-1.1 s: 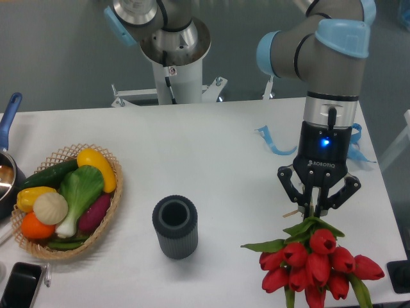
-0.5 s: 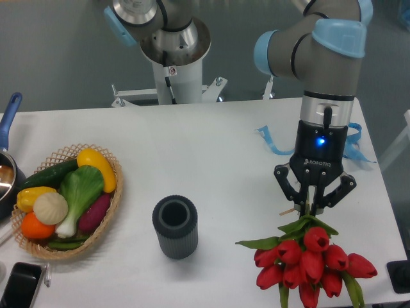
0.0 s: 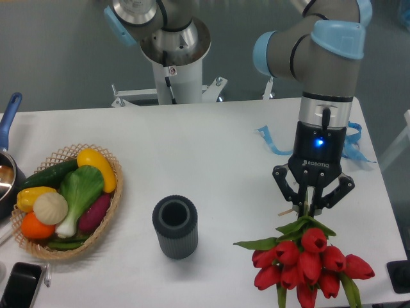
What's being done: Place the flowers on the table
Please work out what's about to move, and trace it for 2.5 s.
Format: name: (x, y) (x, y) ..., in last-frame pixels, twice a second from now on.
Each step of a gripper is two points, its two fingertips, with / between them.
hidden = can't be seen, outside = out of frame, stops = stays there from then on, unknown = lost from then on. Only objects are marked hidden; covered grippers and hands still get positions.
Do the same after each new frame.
red tulip bouquet: (307, 258) (302, 261) (279, 264) (253, 264) (233, 264) (233, 263)
gripper: (310, 224)/(298, 222) (308, 226)/(296, 224) (293, 232)/(283, 230) (263, 225)/(255, 222) (254, 230)/(240, 224) (286, 239)/(249, 225)

